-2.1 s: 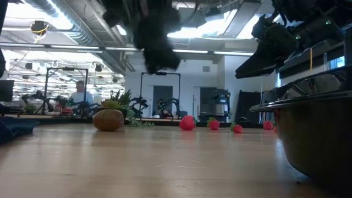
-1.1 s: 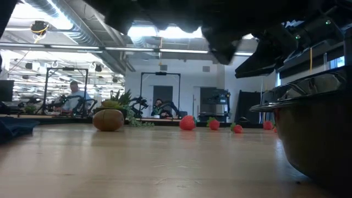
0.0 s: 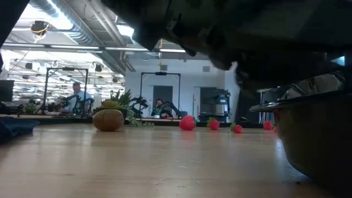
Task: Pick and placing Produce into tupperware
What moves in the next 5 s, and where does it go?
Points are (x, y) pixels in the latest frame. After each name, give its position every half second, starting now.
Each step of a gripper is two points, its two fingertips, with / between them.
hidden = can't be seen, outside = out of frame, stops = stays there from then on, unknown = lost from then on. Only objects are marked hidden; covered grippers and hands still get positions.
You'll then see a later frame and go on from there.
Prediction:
red strawberry: (278, 129) (278, 129) (278, 129) (278, 129) (278, 129) (278, 129) (278, 129) (278, 129) hidden hidden (318, 66)
robot's left gripper: outside (210, 66)/(211, 58) (140, 92)/(141, 89) (123, 103)/(125, 100) (113, 108)/(115, 106) (107, 107)/(109, 104) (104, 110)/(107, 107) stops
robot's right gripper: (236, 73)/(236, 77) (239, 79)/(242, 84) (258, 73)/(265, 76) (259, 82)/(266, 85) (271, 102)/(278, 102) (283, 117)/(286, 115) (288, 123)/(290, 121) (289, 125)/(291, 124) (290, 124)/(290, 124) (299, 117)/(299, 117) (305, 71)/(305, 71)

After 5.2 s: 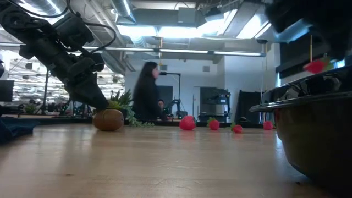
robot's left gripper: (105, 110)/(107, 106) (106, 109)/(108, 106) (107, 108)/(109, 104) (107, 108)/(109, 104) (109, 105)/(110, 100) (116, 93)/(110, 87) (121, 84)/(106, 70) (127, 76)/(113, 70) (118, 92)/(107, 89) (113, 116)/(104, 117) (109, 123)/(100, 126)
robot's right gripper: (341, 58)/(341, 58) outside outside outside outside (281, 26)/(279, 32) (269, 49)/(269, 50) (251, 63)/(254, 63) (248, 73)/(250, 74) stops

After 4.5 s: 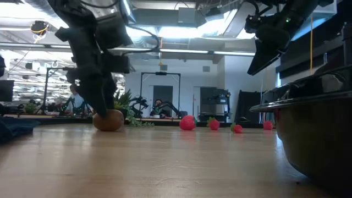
brown kiwi: (108, 120) (108, 120) (108, 120) (108, 120) (108, 120) (109, 120) (127, 98) (184, 44) (245, 0) hidden hidden
robot's left gripper: (113, 116)/(104, 117) (109, 123)/(100, 126) (112, 123)/(104, 125) (112, 123)/(105, 125) (111, 123)/(105, 125) (111, 123)/(106, 124) (120, 115)/(117, 114) (186, 26)/(178, 9) outside outside outside

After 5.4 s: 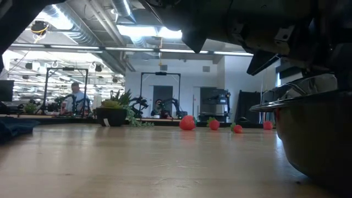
small red strawberry: (237, 129) (237, 129) (237, 129) (237, 129) (237, 129) (237, 129) (237, 129) (238, 129) (239, 125) (241, 115) (254, 93)
robot's left gripper: outside outside (292, 68)/(293, 45) (181, 61)/(176, 52) (128, 69)/(126, 62) (118, 84)/(117, 77) stops
robot's right gripper: (248, 73)/(251, 75) (248, 73)/(251, 75) (249, 74)/(253, 76) (248, 77)/(254, 79) (235, 68)/(241, 72) (227, 85)/(234, 87) (231, 120)/(238, 120) (234, 134)/(240, 133) (234, 133)/(237, 133) (236, 124)/(239, 124) (273, 75)/(276, 78)

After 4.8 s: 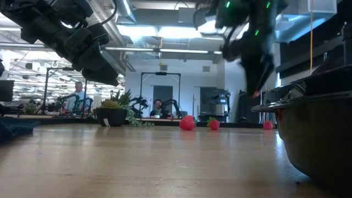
robot's left gripper: (118, 85)/(117, 78) (118, 85)/(117, 78) (118, 85)/(117, 78) (118, 85)/(117, 78) (118, 85)/(117, 78) (118, 85)/(117, 78) (117, 86)/(117, 79) (117, 86)/(117, 79) (117, 86)/(117, 79) (114, 89)/(113, 83) (113, 91)/(112, 84)
robot's right gripper: (248, 97)/(251, 98) outside outside outside outside outside (258, 73)/(267, 73) (245, 65)/(256, 66) (250, 86)/(262, 86) (250, 109)/(263, 109) (255, 112)/(268, 111)

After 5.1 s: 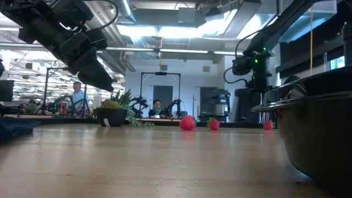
red strawberry: (268, 125) (275, 126) stops
robot's right gripper: (256, 114)/(269, 113) (259, 124)/(272, 124) (262, 125)/(275, 124) (268, 126)/(281, 125) (269, 126)/(282, 125) (269, 126)/(282, 125) (268, 127)/(281, 125) (270, 126)/(279, 125) stops

